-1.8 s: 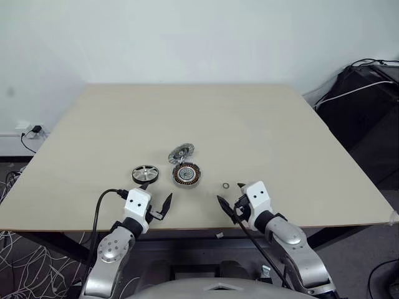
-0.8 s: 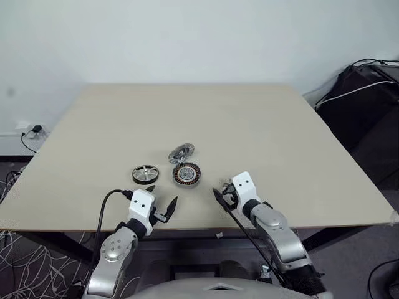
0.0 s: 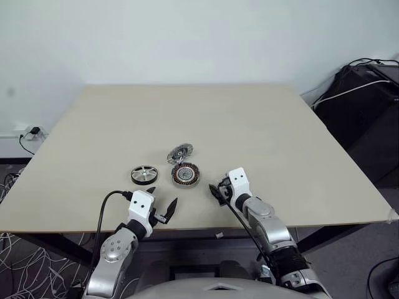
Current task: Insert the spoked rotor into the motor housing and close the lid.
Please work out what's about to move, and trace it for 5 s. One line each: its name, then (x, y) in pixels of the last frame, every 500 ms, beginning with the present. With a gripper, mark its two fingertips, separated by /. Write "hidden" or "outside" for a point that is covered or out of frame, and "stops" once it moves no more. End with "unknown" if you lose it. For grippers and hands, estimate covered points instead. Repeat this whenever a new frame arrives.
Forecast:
right gripper: (209, 184)/(224, 178) (198, 179)/(208, 174) (187, 174)/(192, 170) (181, 174)/(185, 171) (178, 174)/(183, 170) (179, 174)/(183, 170) (180, 174)/(184, 171) (179, 174)/(183, 170) (179, 174)/(183, 170) (177, 175)/(181, 171) (175, 176)/(179, 172)

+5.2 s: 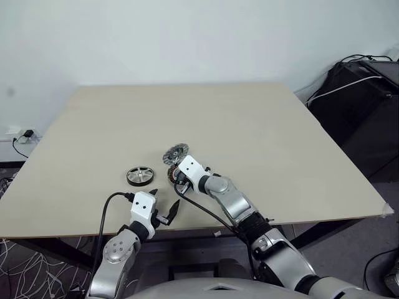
spoked rotor: (140, 176) (140, 176) (140, 176) (141, 175) (142, 174) (143, 173) (149, 167) (171, 155) (189, 166) (187, 169) (186, 169)
left gripper: (158, 189)/(180, 199) (159, 189)/(181, 200) (153, 185)/(169, 190) (146, 179)/(155, 178) (138, 174)/(140, 166) (142, 178)/(143, 172) (147, 174)/(148, 169) (166, 167)/(168, 161) (182, 176)/(183, 171) stops
right gripper: (175, 176)/(180, 171) (183, 174)/(187, 171) (190, 175)/(193, 172) (197, 177)/(200, 174) (203, 178)/(204, 175) (203, 176)/(205, 173) (204, 176)/(206, 174) (205, 179)/(208, 177) stops

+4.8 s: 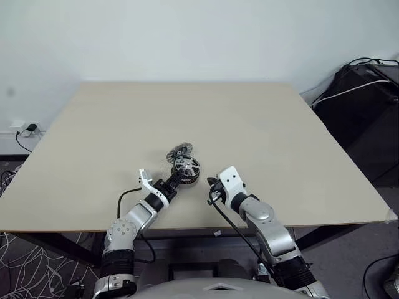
spoked rotor: (186, 168) (186, 170) (182, 174) (180, 177) (179, 177) (175, 178) (168, 178) stops
motor housing with copper coils: (185, 174) (185, 174) (182, 177) (180, 180) (179, 180) (175, 181) (169, 180) stops
gray motor lid: (180, 153) (180, 153) (177, 154) (176, 156) (176, 156) (174, 157) (165, 157) (170, 156) (177, 156) stops
left gripper: (181, 176)/(183, 170) (182, 175)/(184, 168) (176, 178)/(177, 171) (173, 179)/(175, 174) (173, 179)/(175, 173) (168, 179)/(168, 173) (160, 179)/(162, 173) (152, 180)/(161, 176) (152, 181)/(159, 176) (150, 185)/(153, 179) (152, 188)/(156, 185)
right gripper: (207, 179)/(209, 178) (207, 179)/(209, 178) (207, 179)/(209, 177) (205, 178)/(208, 176) (205, 178)/(207, 175) (205, 178)/(208, 175) (206, 178)/(208, 175) (206, 178)/(208, 176) (205, 178)/(207, 176) (192, 182)/(195, 179) (180, 178)/(183, 175)

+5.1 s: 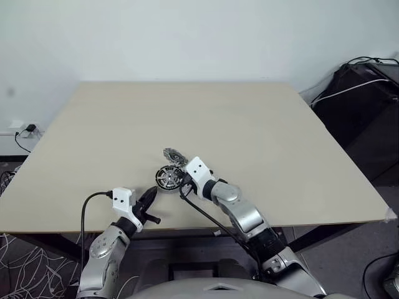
spoked rotor: (170, 178) (169, 178) (169, 178) (168, 178) (168, 178) (167, 179) (167, 179) (167, 179) (167, 179) (173, 177) (189, 174)
motor housing with copper coils: (170, 179) (169, 180) (169, 181) (168, 181) (168, 181) (167, 181) (167, 181) (167, 181) (167, 181) (173, 180) (189, 176)
gray motor lid: (176, 158) (175, 158) (175, 158) (174, 158) (173, 158) (173, 159) (173, 159) (173, 159) (173, 159) (181, 159) (203, 159)
left gripper: (153, 189)/(157, 186) (155, 194)/(160, 192) (156, 196)/(161, 194) (158, 195)/(162, 193) (158, 195)/(163, 194) (158, 197)/(162, 196) (157, 198)/(162, 196) (158, 197)/(163, 195) (159, 198)/(163, 196) stops
right gripper: (178, 177)/(181, 174) (168, 175)/(171, 172) (169, 177)/(172, 174) (170, 182)/(173, 178) (164, 180)/(168, 176) (163, 178)/(167, 174) (163, 176)/(167, 173) (168, 185)/(171, 174) (170, 190)/(172, 176) (174, 189)/(178, 174) (186, 185)/(192, 169)

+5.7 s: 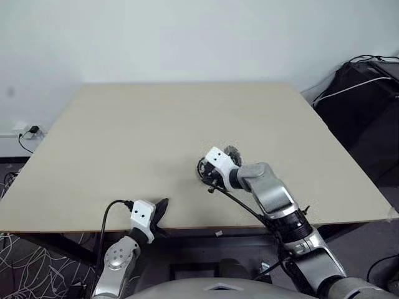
spoked rotor: (211, 169) (212, 184) (202, 185) (198, 186) (198, 187) (199, 187) (201, 186) (201, 186) (200, 186) (200, 186) hidden
motor housing with copper coils: (211, 171) (211, 186) (202, 188) (198, 189) (198, 189) stops
gray motor lid: (233, 158) (235, 175) (224, 177) (213, 178) hidden (216, 180) (219, 179) (211, 180) (206, 181) (202, 183) (201, 184)
right gripper: (202, 180)/(212, 162) (200, 193)/(210, 174) (186, 192)/(198, 176) (165, 187)/(182, 178) (164, 169)/(179, 161) (238, 162)/(241, 153) (229, 185)/(232, 182) (209, 183)/(211, 181) (196, 184)/(199, 182) (189, 192)/(193, 188) (190, 194)/(196, 189)

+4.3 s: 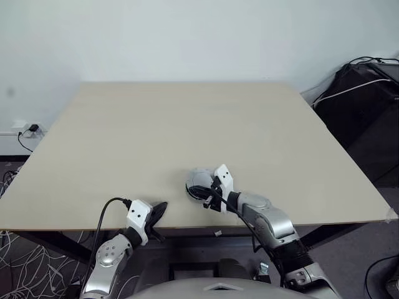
right gripper: (188, 189)/(192, 186) (190, 195)/(194, 192) (190, 192)/(198, 184) (191, 189)/(203, 177) (191, 188)/(205, 173) (192, 188)/(204, 173) (192, 189)/(204, 174) (193, 189)/(204, 174) (195, 190)/(205, 175) (196, 192)/(206, 176) (196, 193)/(205, 177)

